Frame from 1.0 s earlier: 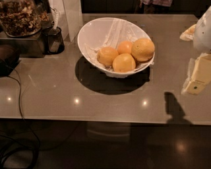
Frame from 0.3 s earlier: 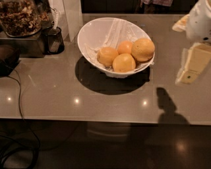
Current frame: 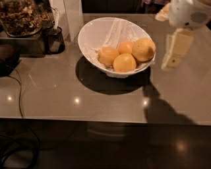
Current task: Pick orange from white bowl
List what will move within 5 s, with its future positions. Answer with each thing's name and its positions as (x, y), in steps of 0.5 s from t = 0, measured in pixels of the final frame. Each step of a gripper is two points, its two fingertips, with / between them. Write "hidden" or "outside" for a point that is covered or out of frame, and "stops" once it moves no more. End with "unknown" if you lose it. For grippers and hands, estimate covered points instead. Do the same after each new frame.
robot gripper: (166, 69)/(157, 18) (148, 59)/(138, 14) (147, 60)/(138, 17) (144, 65)/(137, 27) (140, 70)/(135, 37) (139, 69)/(134, 39) (137, 68)/(134, 41) (136, 65)/(133, 42) (135, 63)/(133, 44) (135, 63)/(133, 44) (134, 61)/(131, 43)

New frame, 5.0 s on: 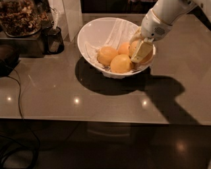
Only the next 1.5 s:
large orange: (141, 51) (139, 44) (144, 41) (148, 42)
robot gripper: (134, 61)/(131, 43) (131, 54)/(127, 34) (136, 53)/(130, 30) (140, 55)/(134, 28)

